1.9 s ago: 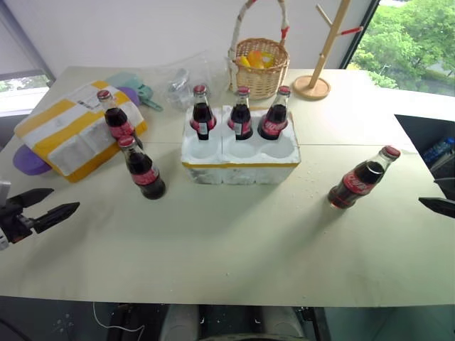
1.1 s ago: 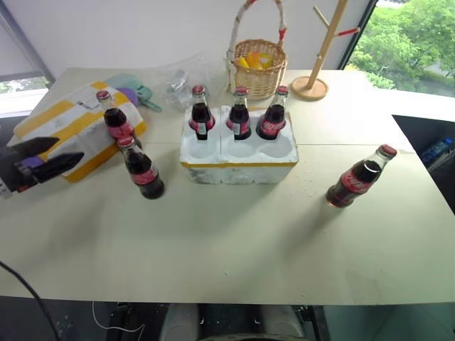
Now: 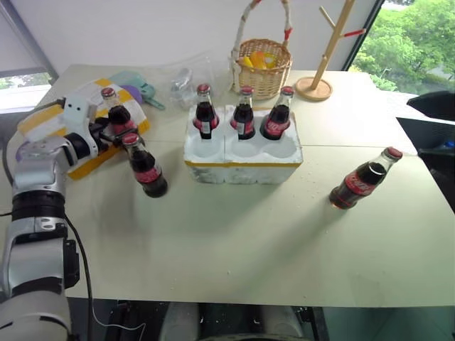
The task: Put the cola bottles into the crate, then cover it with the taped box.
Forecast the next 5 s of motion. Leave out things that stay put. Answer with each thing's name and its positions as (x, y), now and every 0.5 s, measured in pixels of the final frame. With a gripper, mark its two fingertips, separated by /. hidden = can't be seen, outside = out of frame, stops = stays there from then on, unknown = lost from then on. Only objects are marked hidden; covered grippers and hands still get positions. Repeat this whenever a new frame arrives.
glass cola bottle: (122, 124) (122, 124) (122, 124) (127, 122) (151, 92) (179, 53) (223, 26) (253, 56) (257, 93) (258, 119) (257, 135)
left gripper: (122, 118)/(138, 129) (127, 120)/(143, 132) (130, 124)/(146, 136) (135, 125)/(145, 134) (158, 93)/(167, 105) (186, 52)/(195, 70) (231, 27)/(240, 46) (263, 63)/(270, 77) (264, 100)/(270, 112) (263, 127)/(268, 138) (262, 132)/(269, 149)
right gripper: (406, 103)/(417, 153) (405, 99)/(413, 148) (404, 96)/(411, 145) (402, 101)/(408, 147) (399, 106)/(404, 149) (396, 110)/(399, 151) (393, 115)/(393, 154) (390, 117)/(389, 155) (389, 118)/(385, 153) (386, 120)/(380, 154) (382, 121)/(373, 155)

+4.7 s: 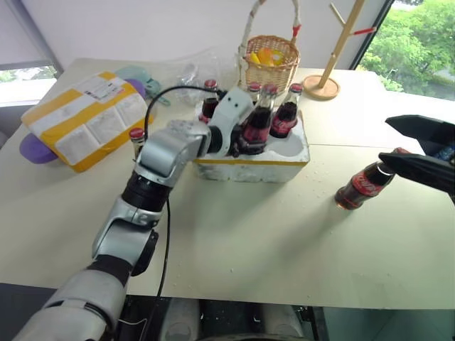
glass cola bottle: (257, 127) (256, 140) (247, 140) stops
glass cola bottle: (146, 167) (146, 167) (146, 167) (146, 167) (146, 167) (146, 167) (147, 166) (144, 153) (160, 122) (195, 103) (202, 110)
left gripper: (262, 135)/(266, 146) (262, 129)/(271, 152) (252, 119)/(267, 140) (179, 82)/(202, 106) (123, 106)/(145, 131) (122, 150)/(141, 174) (150, 155)/(166, 173) (157, 145)/(169, 159) (176, 116)/(187, 135) (206, 99)/(218, 118) (212, 106)/(223, 125)
right gripper: (385, 121)/(378, 155) (380, 121)/(370, 155) (376, 117)/(366, 150) (364, 121)/(357, 153) (358, 123)/(353, 155) (357, 125)/(353, 156) (356, 125)/(353, 155) (357, 126)/(356, 158) (357, 131)/(356, 165) (355, 133)/(352, 167) (356, 131)/(351, 165)

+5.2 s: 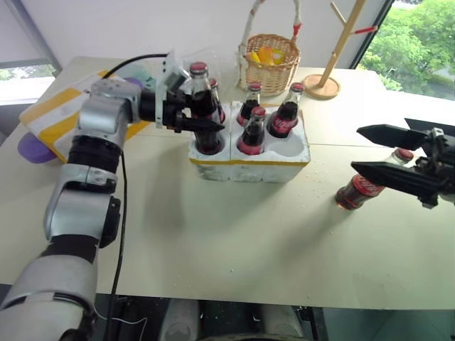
glass cola bottle: (205, 112) (208, 136) (205, 139) stops
glass cola bottle: (363, 180) (363, 180) (363, 180) (363, 180) (363, 180) (363, 180) (365, 176) (342, 133) (305, 117) (287, 130) (283, 141)
left gripper: (215, 109)/(225, 127) (219, 131)/(228, 147) (186, 126)/(190, 153) (183, 146)/(186, 177) (188, 155)/(193, 188) (192, 154)/(198, 187) (193, 152)/(200, 186) (192, 150)/(200, 184) (189, 146)/(199, 180) (182, 145)/(195, 177) (171, 146)/(187, 175)
right gripper: (356, 130)/(350, 163) (352, 132)/(347, 165) (364, 145)/(356, 175) (382, 179)/(363, 197) (385, 188)/(361, 195) (371, 178)/(347, 180) (360, 168)/(340, 170) (331, 126)/(312, 133) (292, 111)/(276, 123) (281, 123)/(265, 138) (284, 131)/(267, 151)

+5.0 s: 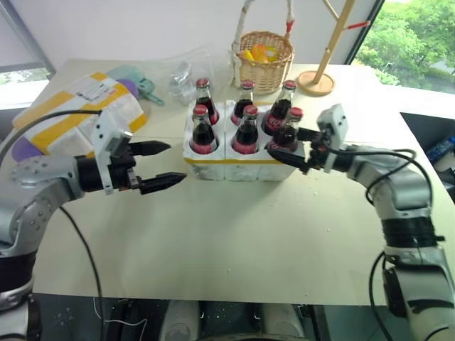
white foam box with yellow tape: (82, 124) (82, 124) (82, 124) (79, 124) (76, 124) (76, 119) (98, 59) (195, 33) (262, 63) (257, 87) (253, 111)
left gripper: (171, 146)/(187, 175) (62, 159)/(104, 184) (33, 155)/(67, 178) (30, 147)/(51, 167) (32, 142)/(43, 156) (31, 136)/(40, 146) (29, 67)/(38, 78) (101, 16)/(108, 30) (174, 44)/(175, 60) (178, 58)/(176, 75) (170, 75)/(173, 120)
right gripper: (284, 131)/(267, 151) (330, 121)/(316, 149) (331, 112)/(320, 144) (329, 113)/(320, 148) (332, 113)/(324, 150) (335, 110)/(326, 147) (343, 111)/(332, 144) (349, 112)/(336, 142) (351, 110)/(335, 140) (349, 106)/(333, 134) (347, 115)/(332, 143)

